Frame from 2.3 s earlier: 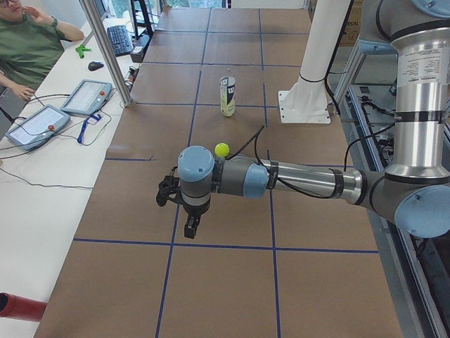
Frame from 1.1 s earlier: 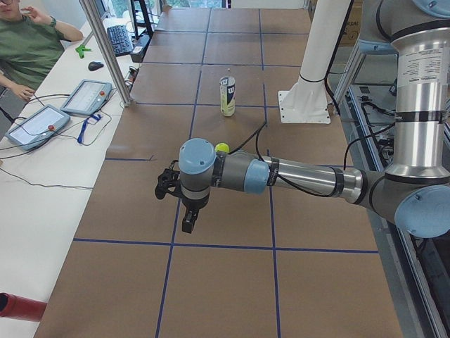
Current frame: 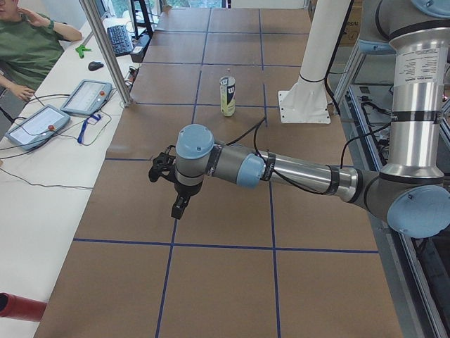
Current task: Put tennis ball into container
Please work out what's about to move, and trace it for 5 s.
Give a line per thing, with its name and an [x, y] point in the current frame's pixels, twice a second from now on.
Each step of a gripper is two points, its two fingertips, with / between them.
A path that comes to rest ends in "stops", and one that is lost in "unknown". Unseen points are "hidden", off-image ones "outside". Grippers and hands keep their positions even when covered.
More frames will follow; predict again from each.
yellow tennis ball: hidden hidden [222, 150] [222, 150] [222, 150] [222, 150] [222, 150] [222, 140] [221, 127] [220, 110] [221, 89]
robot's left gripper: [179, 215]/[190, 192] [172, 201]/[185, 181] [182, 177]/[190, 157] [195, 161]/[199, 143] [210, 150]/[211, 135] [219, 153]/[219, 138] [222, 157]/[222, 143] [224, 159]/[224, 147] [225, 146]/[225, 136] [222, 111]/[221, 102] [223, 82]/[221, 73]

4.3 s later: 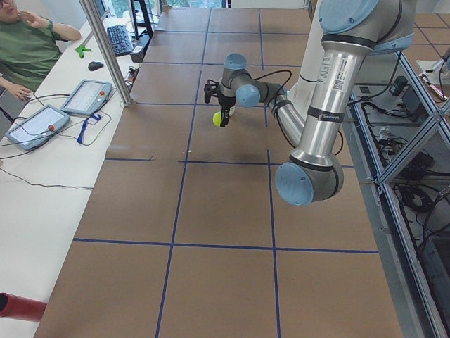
yellow tennis ball: [220, 119] [221, 98] [221, 76] [224, 75] [228, 82] stops
robot's left gripper: [223, 127]/[223, 118] [224, 91]/[223, 83] [224, 77]/[221, 69] [230, 79]/[228, 72] [231, 80]/[228, 69] [231, 79]/[229, 68] [212, 93]/[215, 81] [183, 137]/[193, 123] [179, 212]/[190, 191] [196, 247]/[203, 222] [195, 245]/[202, 219]

